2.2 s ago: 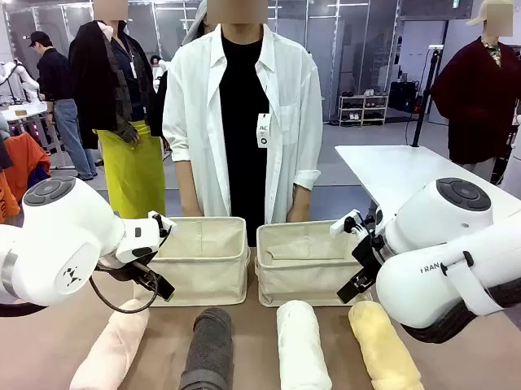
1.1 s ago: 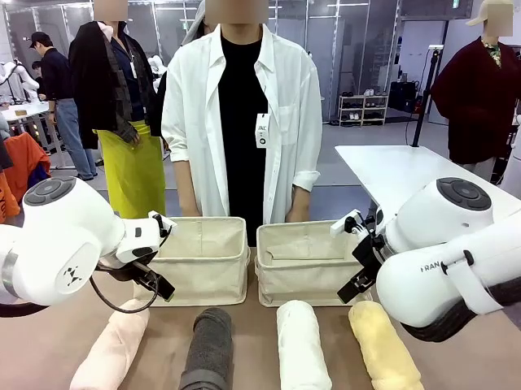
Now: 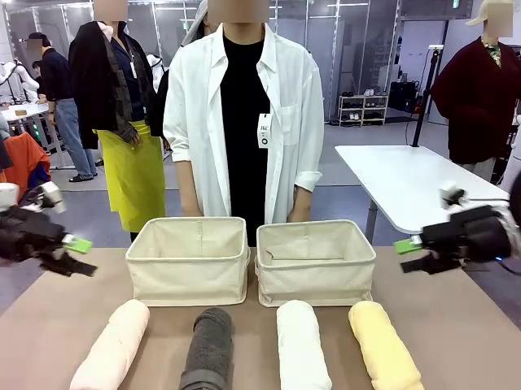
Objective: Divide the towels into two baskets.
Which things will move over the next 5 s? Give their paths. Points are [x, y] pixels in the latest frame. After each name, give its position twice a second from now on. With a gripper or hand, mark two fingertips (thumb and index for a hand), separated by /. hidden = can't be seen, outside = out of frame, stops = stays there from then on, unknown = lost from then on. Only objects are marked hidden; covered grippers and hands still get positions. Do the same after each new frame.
hand on the left: [202, 233]/[195, 244] [204, 233]/[197, 244] [210, 233]/[203, 244] [223, 232]/[216, 243] [227, 232]/[220, 242] [225, 231]/[218, 241] [211, 231]/[204, 241] [199, 232]/[193, 242] [192, 232]/[185, 243] [195, 232]/[188, 243] [197, 232]/[190, 243]
hand on the right: [288, 230]/[293, 242] [290, 230]/[295, 242] [293, 228]/[298, 239] [302, 209]/[309, 219] [310, 213]/[320, 231] [307, 215]/[318, 236] [302, 213]/[314, 233] [296, 213]/[310, 232] stops
robot's left gripper: [88, 252]/[94, 271] [2, 255]/[14, 279] outside outside stops
robot's right gripper: [404, 270]/[400, 249] [509, 302]/[509, 270] outside outside outside outside [497, 276]/[484, 250] [426, 265]/[400, 255] [399, 292]/[369, 289] [400, 308]/[367, 309] [391, 335]/[356, 339]

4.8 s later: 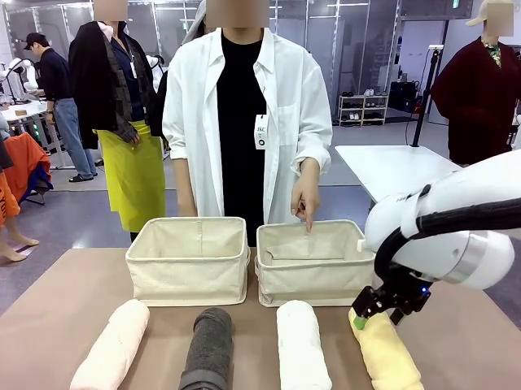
yellow rolled towel: [385, 349] [385, 349] [386, 349] [391, 334] [405, 297] [403, 291] [406, 290] [362, 248] [329, 237] [310, 241] [307, 249]
hand on the right: [294, 214]/[309, 232] [295, 214]/[311, 233] [297, 214]/[312, 233] [297, 214]/[313, 233] [296, 214]/[313, 233] [296, 214]/[312, 233] [296, 214]/[312, 233] [295, 214]/[311, 233] [296, 215]/[310, 232] [303, 222]/[312, 234] [299, 227]/[305, 239]
robot's right gripper: [393, 324]/[359, 327] [385, 348]/[356, 352] [373, 352]/[360, 354] [370, 332]/[360, 335] [372, 297]/[371, 307] [369, 299]/[373, 310] [371, 297]/[375, 308] [338, 258]/[343, 266] [307, 239]/[310, 246] [287, 248]/[290, 255] [292, 242]/[298, 258]

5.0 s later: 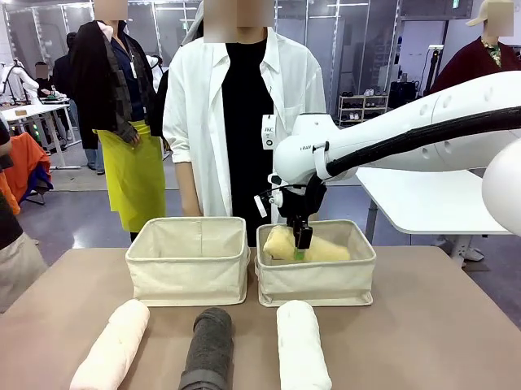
yellow rolled towel: [307, 249] [304, 265] stops
hand on the left: [202, 234]/[195, 245] [201, 234]/[195, 245] [199, 234]/[192, 245] [198, 234]/[191, 245] [197, 234]/[191, 245] [198, 234]/[192, 245] [200, 234]/[193, 245] [204, 233]/[197, 244] [204, 227]/[196, 236] [200, 216]/[190, 225] [198, 215]/[191, 231]
hand on the right: [299, 227]/[305, 239] [292, 230]/[298, 241] [291, 230]/[296, 242] [290, 230]/[296, 242] [290, 230]/[296, 242] [290, 230]/[296, 242] [291, 230]/[296, 242] [292, 230]/[297, 242] [298, 230]/[303, 242] [310, 230]/[315, 242] [318, 230]/[323, 242]
robot's right gripper: [292, 242]/[298, 258] [298, 238]/[305, 254] [296, 240]/[302, 256] [295, 239]/[301, 255] [312, 220]/[316, 235] [372, 233]/[369, 238] [435, 280]/[438, 268] [507, 288]/outside outside outside outside

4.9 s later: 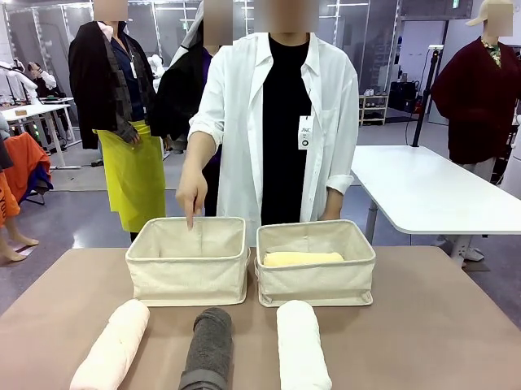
pale pink rolled towel: [111, 350] [111, 350] [111, 350] [111, 350] [111, 350] [111, 350] [111, 350] [110, 349] [107, 343] [87, 327] [60, 305]
hand on the left: [198, 214]/[190, 229] [200, 219]/[193, 238] [199, 218]/[194, 237] [192, 218]/[188, 238] [192, 220]/[188, 241] [195, 221]/[192, 241] [194, 221]/[191, 241] [195, 221]/[192, 241] stops
hand on the right: [319, 230]/[324, 242] [316, 230]/[321, 242] [303, 230]/[308, 242] [285, 230]/[290, 242] [282, 230]/[287, 242] [286, 230]/[291, 242] [290, 229]/[295, 241] stops
robot's left gripper: outside [1, 258]/[9, 279] [39, 268]/[34, 280] [89, 294]/[65, 300] [122, 296]/[90, 303] [129, 313]/[95, 319] [136, 331]/[101, 336] [137, 347]/[109, 351] [133, 349]/[118, 351] [119, 320]/[107, 320] [85, 314]/[83, 306]

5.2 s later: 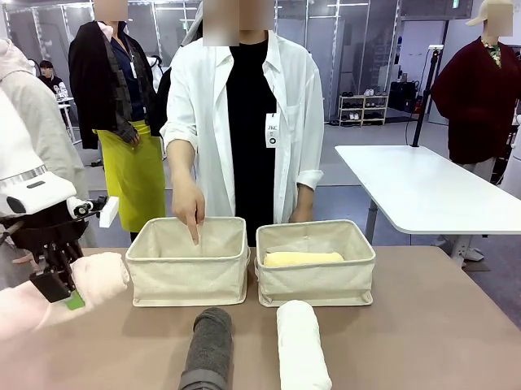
pale pink rolled towel: [54, 298] [51, 297] [100, 260] [148, 223] [176, 220] [186, 232] [193, 251] [196, 263] stops
hand on the left: [201, 224]/[197, 244] [203, 223]/[199, 244] [203, 219]/[198, 238] [204, 214]/[198, 233] [201, 229]/[195, 241] stops
robot's left gripper: [80, 310]/[84, 299] [78, 307]/[84, 295] [102, 260]/[110, 247] [163, 236]/[169, 225] [188, 230]/[193, 221] [194, 242]/[202, 227] [193, 249]/[203, 228] [193, 250]/[204, 227] [192, 250]/[204, 227] [189, 242]/[197, 220] [134, 228]/[140, 218]

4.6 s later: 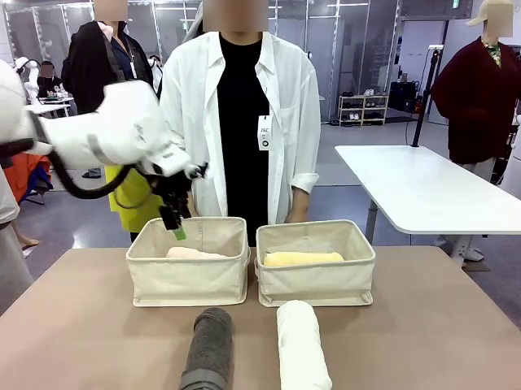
hand on the left: [199, 233]/[192, 244] [200, 233]/[194, 243] [202, 233]/[196, 243] [203, 231]/[196, 241] [201, 224]/[193, 233] [202, 208]/[192, 220] [207, 200]/[196, 216] [207, 212]/[197, 231] [203, 210]/[194, 230] [198, 208]/[191, 229] [196, 207]/[189, 229]
hand on the right: [286, 232]/[291, 244] [286, 232]/[291, 244] [287, 232]/[292, 244] [290, 231]/[294, 244] [301, 231]/[306, 243] [312, 231]/[317, 243] [319, 230]/[324, 243] [316, 230]/[321, 242] [307, 230]/[311, 242] [297, 229]/[302, 241] [290, 229]/[295, 241]
robot's left gripper: [183, 237]/[189, 217] [119, 228]/[124, 221] [38, 247]/[53, 254] [8, 275]/[25, 290] [6, 288]/[18, 307] [7, 288]/[19, 307] [7, 288]/[19, 307] [7, 288]/[19, 307] [27, 288]/[36, 306] [102, 285]/[97, 308] [163, 284]/[145, 302]

